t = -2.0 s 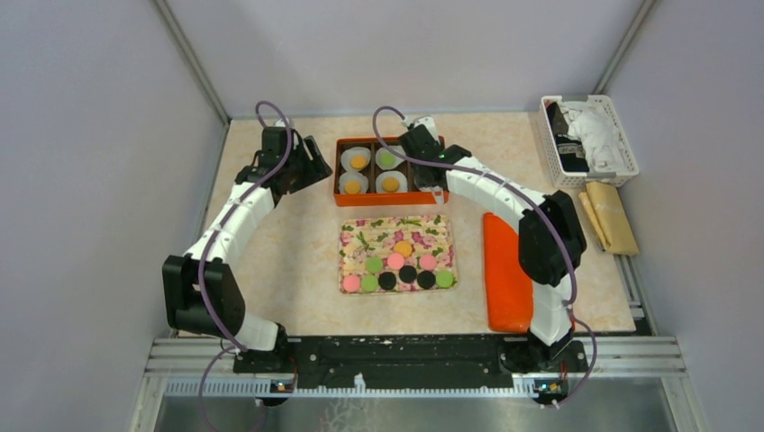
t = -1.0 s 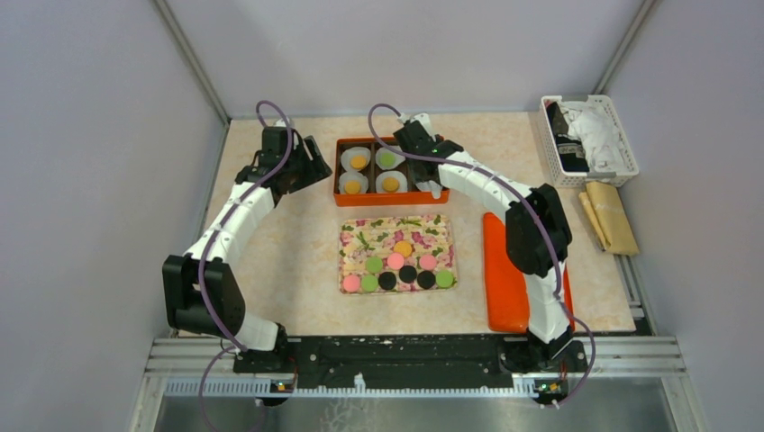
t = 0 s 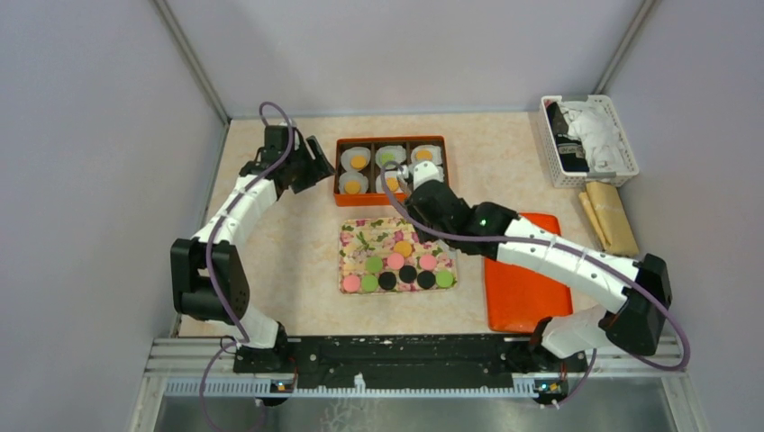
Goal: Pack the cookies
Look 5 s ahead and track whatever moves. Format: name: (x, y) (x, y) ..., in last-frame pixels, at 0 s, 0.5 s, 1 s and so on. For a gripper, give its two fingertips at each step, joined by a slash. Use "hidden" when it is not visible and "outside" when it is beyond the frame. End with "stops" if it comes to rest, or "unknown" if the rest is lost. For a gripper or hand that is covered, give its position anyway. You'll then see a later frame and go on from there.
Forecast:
metal tongs: (430, 224) (447, 263) (447, 283) (433, 280) (425, 271) (422, 248) (441, 206) (443, 205) (441, 205) (441, 205) (454, 193)
round orange cookie: (403, 248) (403, 248) (402, 247) (399, 246) hidden (399, 204) hidden hidden hidden hidden hidden
robot's right gripper: (418, 223)/(429, 217) (437, 276)/(447, 270) (439, 288)/(451, 281) (426, 282)/(439, 274) (422, 279)/(434, 271) (414, 251)/(427, 244) (436, 201)/(450, 197) (438, 197)/(451, 194) (437, 200)/(450, 197) (436, 199)/(452, 196) (442, 189)/(456, 186)

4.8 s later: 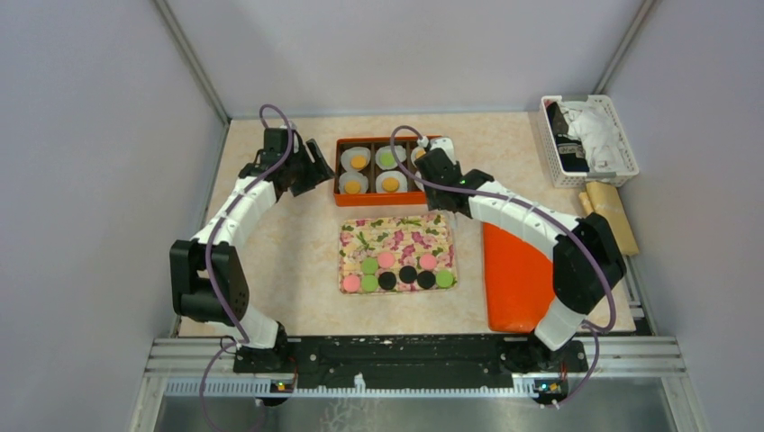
metal tongs: (442, 205) (474, 175) (494, 159) (503, 161) stops
robot's left gripper: (315, 186)/(334, 175) (315, 185)/(334, 175) (328, 174)/(349, 165) (331, 168)/(352, 160) (331, 168)/(352, 160) (331, 171)/(353, 164) (333, 174)/(355, 167) (343, 180)/(364, 174) (349, 187)/(371, 182) (351, 196)/(372, 192) (353, 197)/(374, 193)
robot's right gripper: (438, 198)/(452, 195) (460, 172)/(476, 170) (490, 173)/(505, 173) (501, 168)/(516, 168) (501, 170)/(515, 169) (497, 167)/(519, 166) (494, 161)/(519, 162) (470, 175)/(494, 175) (477, 223)/(497, 224) (482, 256)/(492, 257) (485, 259)/(485, 259)

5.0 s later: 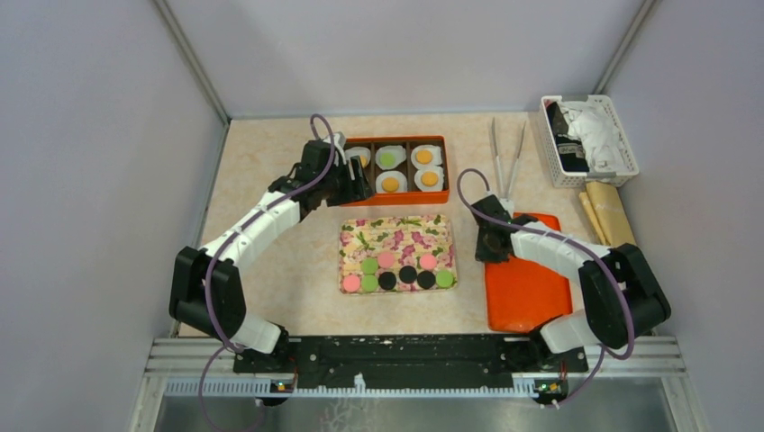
orange box lid: (526, 272) (511, 265) (493, 257) (471, 250) (455, 243) (453, 240) (447, 231) (435, 156) (414, 155) (403, 161) (397, 172)
robot's left gripper: (353, 197)/(374, 193) (362, 198)/(381, 194) (388, 197)/(405, 196) (412, 214)/(428, 215) (415, 217)/(431, 217) (424, 216)/(428, 216) (420, 206)/(425, 205) (410, 139)/(414, 138) (367, 140)/(369, 137) (370, 141)/(371, 137) (368, 154)/(369, 150)
robot's right gripper: (485, 259)/(485, 259) (478, 259)/(479, 259) (457, 240)/(457, 240) (433, 233)/(434, 233) (413, 232)/(414, 231) (411, 233)/(412, 233) (409, 215)/(425, 209) (415, 233)/(432, 220) (414, 233)/(432, 218) (403, 230)/(420, 216) (409, 223)/(413, 219)

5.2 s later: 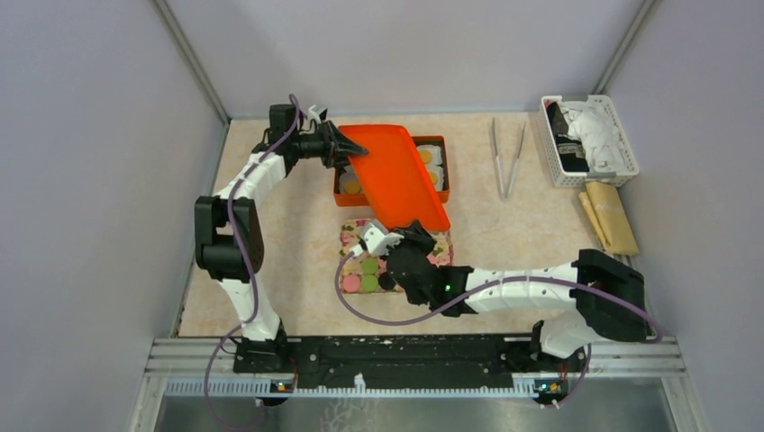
orange box lid: (394, 179) (391, 168) (403, 136) (414, 110) (431, 138) (411, 154) (401, 150) (379, 155) (379, 161) (386, 159) (391, 161)
robot's left gripper: (368, 156)/(369, 152) (369, 153)/(371, 141) (372, 128)/(371, 116) (360, 101)/(360, 101) (343, 104)/(343, 104) (342, 120)/(342, 120) (340, 134)/(340, 134) (336, 145)/(336, 145) (337, 153)/(337, 153) (342, 162)/(342, 162) (361, 182)/(361, 182)
robot's right gripper: (413, 220)/(416, 217) (410, 197)/(414, 194) (417, 176)/(422, 174) (434, 148)/(440, 146) (456, 124)/(459, 124) (451, 127)/(452, 129) (449, 125)/(449, 127) (418, 129)/(417, 131) (419, 137)/(418, 139) (431, 135)/(431, 138) (432, 139)/(432, 142)

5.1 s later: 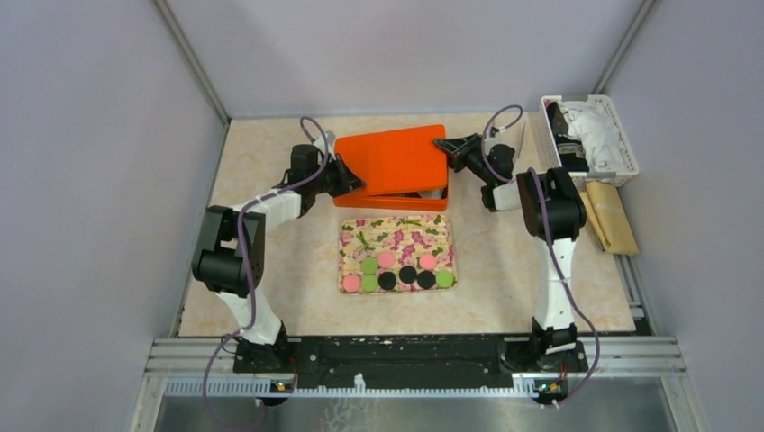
orange box lid: (392, 161) (398, 166) (396, 168) (395, 170) (395, 171) (395, 171) (398, 171) (407, 171) (414, 171) stops
orange box with paper cups: (392, 175) (396, 175) (396, 175) (396, 175) (396, 175) (396, 175) (399, 176) (407, 177) (414, 177) stops
robot's left gripper: (365, 183)/(365, 183) (374, 189)/(374, 189) (377, 190)/(377, 190) (382, 189)/(382, 189) (365, 166)/(365, 166) (321, 184)/(321, 184) (337, 172)/(337, 172) (345, 184)/(345, 184) (356, 188)/(356, 188) stops
robot's right gripper: (434, 141)/(433, 144) (445, 139)/(444, 151) (450, 138)/(454, 156) (459, 139)/(467, 156) (470, 160)/(473, 163) (471, 155)/(471, 155) (468, 180)/(468, 180) (462, 181)/(462, 181) (486, 165)/(487, 165) (467, 157)/(467, 158) (469, 181)/(469, 181)

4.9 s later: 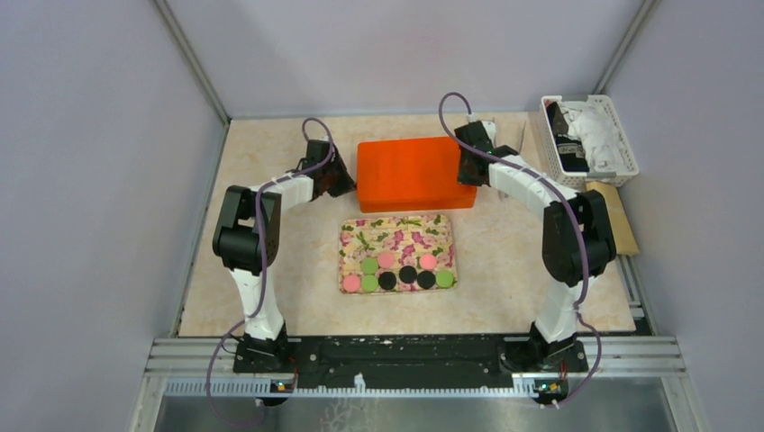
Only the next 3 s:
robot's left gripper: (358, 187)/(358, 187) (357, 186)/(357, 186) (346, 169)/(349, 168) (311, 159)/(343, 151) (300, 154)/(334, 146) (304, 156)/(338, 150) (307, 155)/(341, 149)
robot's right gripper: (469, 181)/(469, 181) (468, 176)/(469, 176) (459, 154)/(490, 158) (485, 155)/(509, 159) (502, 152)/(539, 157) (484, 160)/(521, 162) (476, 159)/(513, 161)

